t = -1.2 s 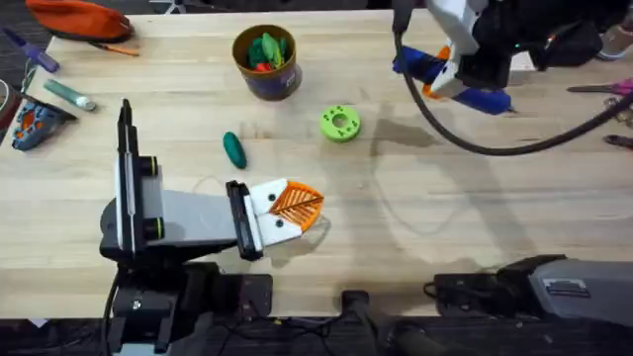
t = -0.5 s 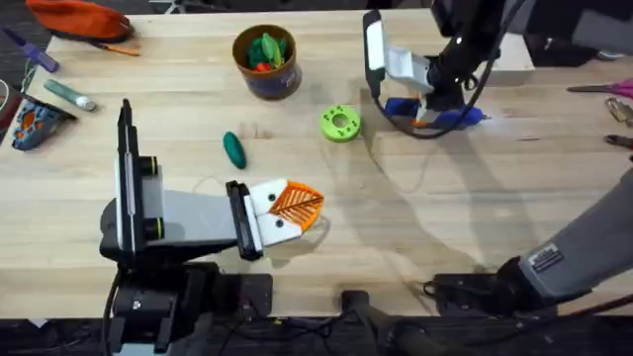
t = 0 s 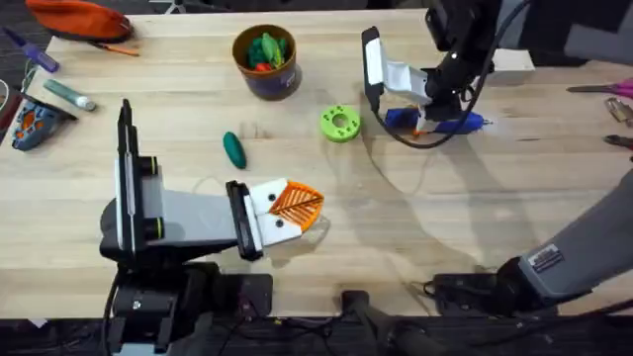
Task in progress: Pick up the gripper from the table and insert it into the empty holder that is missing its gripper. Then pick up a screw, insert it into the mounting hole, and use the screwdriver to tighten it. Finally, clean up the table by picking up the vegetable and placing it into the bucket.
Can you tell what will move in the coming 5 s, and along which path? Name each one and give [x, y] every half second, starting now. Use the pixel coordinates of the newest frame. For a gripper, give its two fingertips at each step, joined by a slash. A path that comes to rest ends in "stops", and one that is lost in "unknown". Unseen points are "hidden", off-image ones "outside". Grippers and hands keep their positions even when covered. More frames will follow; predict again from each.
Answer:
left gripper: [323, 197]/[323, 200] [323, 197]/[323, 200] [323, 197]/[323, 200] [323, 197]/[323, 200] [319, 183]/[329, 215] [296, 166]/[321, 212] [246, 145]/[291, 181] [195, 123]/[262, 149] [173, 117]/[246, 132] [191, 136]/[251, 136] [210, 154]/[255, 140]
right gripper: [413, 133]/[419, 113] [413, 146]/[420, 100] [424, 98]/[435, 56] outside outside [477, 135]/[481, 120] [477, 130]/[482, 114] [478, 125]/[482, 108] stops

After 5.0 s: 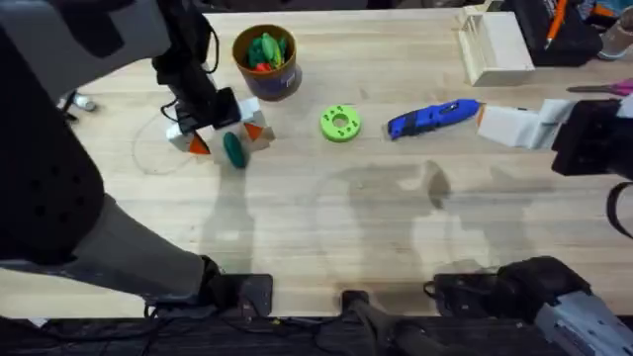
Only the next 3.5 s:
dark green toy cucumber: [234, 149] [234, 149] [233, 151] [222, 115] [214, 56] [226, 54] [238, 52] [245, 50]
left gripper: [210, 154]/[255, 140] [222, 156]/[253, 145] [228, 158]/[244, 152] [216, 117]/[231, 115] [205, 51]/[227, 49] [214, 37]/[249, 35] [223, 23]/[271, 20] [228, 15]/[285, 11]

